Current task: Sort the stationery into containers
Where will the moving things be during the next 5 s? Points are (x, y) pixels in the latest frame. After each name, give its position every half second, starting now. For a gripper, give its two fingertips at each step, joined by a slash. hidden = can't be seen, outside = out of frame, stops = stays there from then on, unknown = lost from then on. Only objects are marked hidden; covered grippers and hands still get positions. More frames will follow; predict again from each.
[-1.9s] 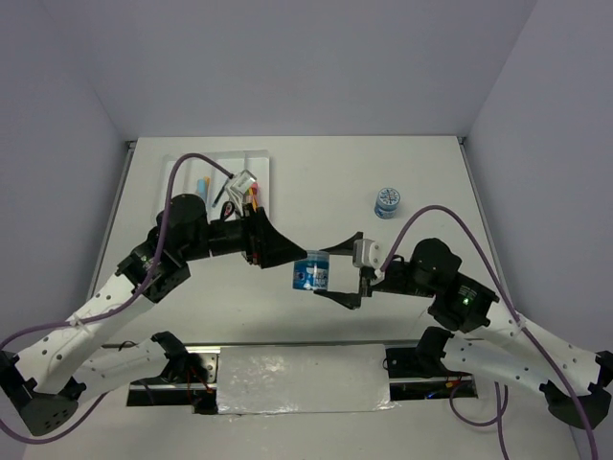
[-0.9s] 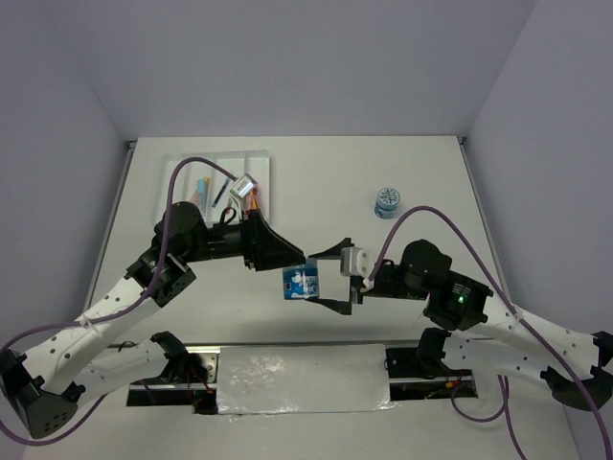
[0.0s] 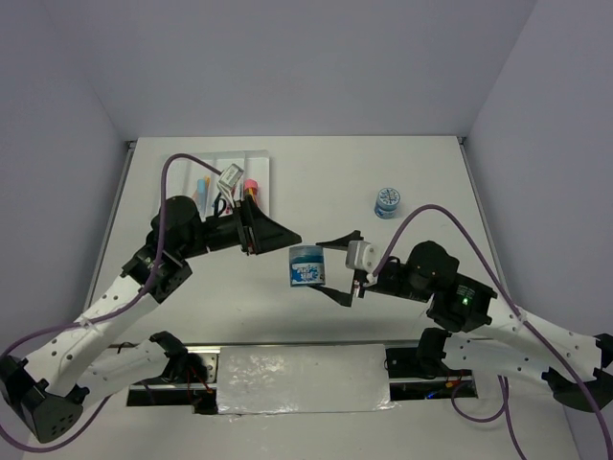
blue jar with patterned lid: (306, 266) (306, 263) (306, 260) (305, 262) (305, 266) (303, 266) (298, 258) (298, 261) (294, 259) (294, 254) (294, 251)
robot's left gripper: (293, 237)/(301, 237) (300, 246)/(302, 245) (305, 251)/(306, 250) (307, 248)/(309, 248) (310, 245)/(312, 244) (310, 246)/(312, 246) (304, 237)/(308, 236) (308, 241)/(312, 242) (300, 241)/(305, 242) (296, 234)/(303, 233) (293, 230)/(301, 230)
robot's right gripper: (305, 282)/(314, 244) (307, 276)/(317, 237) (303, 275)/(312, 235) (305, 275)/(315, 235) (304, 282)/(311, 242) (304, 281)/(311, 242) (297, 271)/(308, 234) (301, 274)/(313, 237) (288, 275)/(302, 231) (291, 265)/(309, 225) (300, 260)/(320, 222)

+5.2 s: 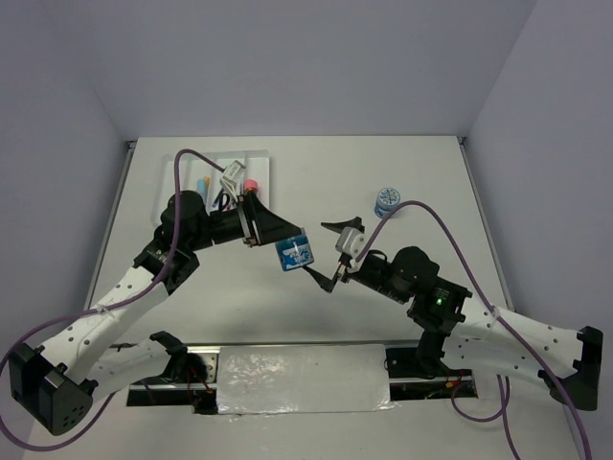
blue jar with patterned lid: (294, 250) (289, 244) hidden hidden hidden (172, 167) stops
robot's left gripper: (292, 230)/(300, 229) (288, 225)/(296, 222) (224, 167)/(250, 160) (158, 145)/(183, 136) (144, 150)/(167, 141) (150, 153)/(172, 145) (152, 158)/(173, 150) (149, 164)/(177, 154) (131, 102)/(159, 81) (210, 197)/(242, 192) (208, 246)/(239, 248)
robot's right gripper: (299, 260)/(320, 223) (304, 264)/(325, 228) (316, 264)/(341, 232) (312, 276)/(333, 249) (306, 296)/(321, 267) (305, 300)/(318, 269) (305, 304)/(316, 271) (304, 305)/(315, 271) (312, 235)/(340, 230) (363, 196)/(394, 202) (375, 189)/(404, 195)

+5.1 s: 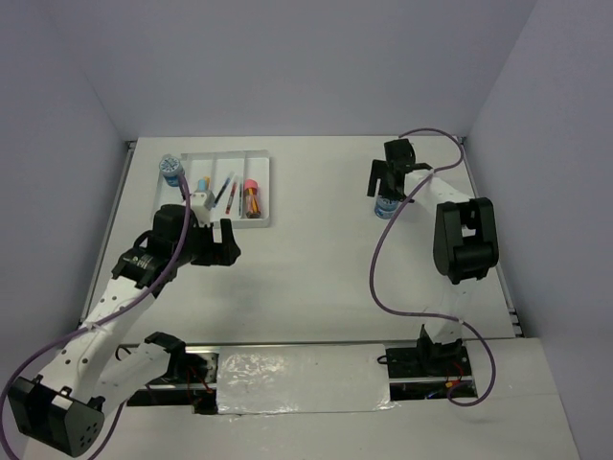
blue jar with patterned lid: (387, 202) (359, 222) (324, 248) (329, 256) (327, 265) (318, 270) (318, 268) (319, 274) (323, 276) (319, 262) (317, 261)
robot's left gripper: (208, 248)/(240, 250) (221, 244)/(249, 245) (284, 250)/(297, 243) (300, 259)/(313, 247) (284, 242)/(298, 233) (309, 264)/(327, 257) (308, 263)/(326, 258) (304, 264)/(329, 261) (323, 254)/(323, 254) (295, 252)/(318, 248) (293, 259)/(316, 255)
robot's right gripper: (375, 194)/(401, 199) (364, 209)/(386, 212) (318, 248)/(330, 232) (325, 261)/(334, 239) (324, 271)/(333, 250) (316, 276)/(323, 252) (315, 274)/(323, 251) (315, 280)/(324, 258) (313, 277)/(324, 255) (310, 263)/(322, 240) (308, 267)/(318, 241)

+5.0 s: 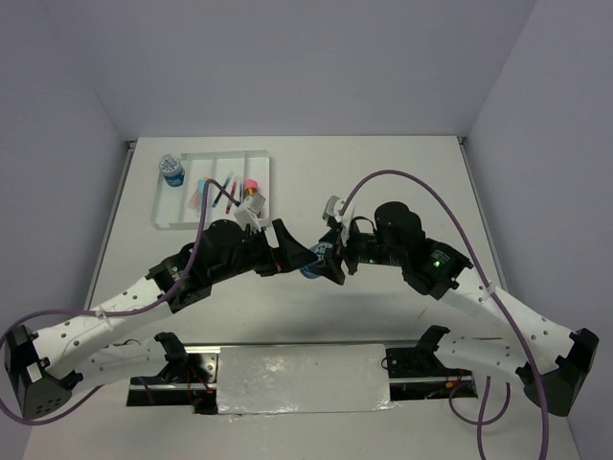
blue jar with patterned lid: (317, 261) (315, 264) (315, 264) (313, 262) (306, 257) (294, 247) (298, 250) (302, 254) (312, 255) (319, 251) (324, 251)
robot's left gripper: (293, 259)/(316, 255) (300, 264)/(319, 258) (304, 263)/(317, 256) (301, 261)/(314, 254) (293, 260)/(304, 253) (279, 247)/(288, 241) (288, 246)/(288, 251) (292, 245)/(288, 253) (279, 206)/(298, 224) (292, 239)/(306, 281) (314, 237)/(325, 281)
robot's right gripper: (308, 267)/(318, 241) (308, 274)/(315, 246) (308, 272)/(314, 244) (305, 271)/(316, 235) (315, 271)/(329, 237) (314, 246)/(330, 224) (306, 244)/(309, 244) (308, 249)/(306, 248) (317, 247)/(320, 249) (333, 232)/(348, 237) (324, 245)/(340, 246)

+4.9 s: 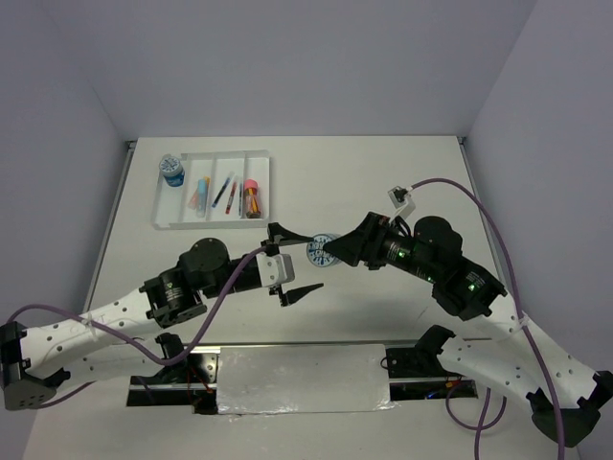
blue jar with patterned lid: (325, 250) (323, 254) (321, 258) (320, 257) (316, 249) (305, 221) hidden (168, 186) (167, 190) stops
robot's left gripper: (313, 239)/(323, 283) (314, 236)/(326, 278) (311, 235)/(323, 278) (316, 237)/(327, 279) (316, 238)/(325, 272) (283, 202)/(306, 223) (149, 186)/(174, 174) (153, 188)/(175, 177) (150, 192)/(171, 180) (150, 197)/(175, 182) (139, 180)/(168, 163)
robot's right gripper: (324, 244)/(340, 246) (323, 252)/(337, 250) (320, 252)/(335, 250) (319, 253)/(334, 251) (318, 250)/(333, 248) (349, 219)/(372, 224) (350, 241)/(370, 242) (337, 259)/(354, 253) (334, 261)/(350, 253) (335, 262)/(350, 253) (347, 244)/(370, 237)

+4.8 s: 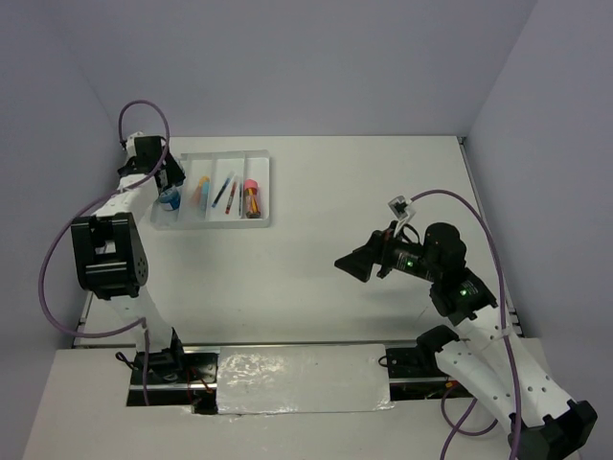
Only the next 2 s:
robot's left gripper: (146, 194)/(172, 178) (171, 196)/(208, 190) (107, 257)/(148, 243) (100, 270)/(142, 256) (101, 270)/(143, 256)
robot's right gripper: (336, 260)/(352, 251) (382, 228)/(415, 225) (436, 250)/(475, 247) (436, 255)/(475, 253) (432, 255)/(470, 254)

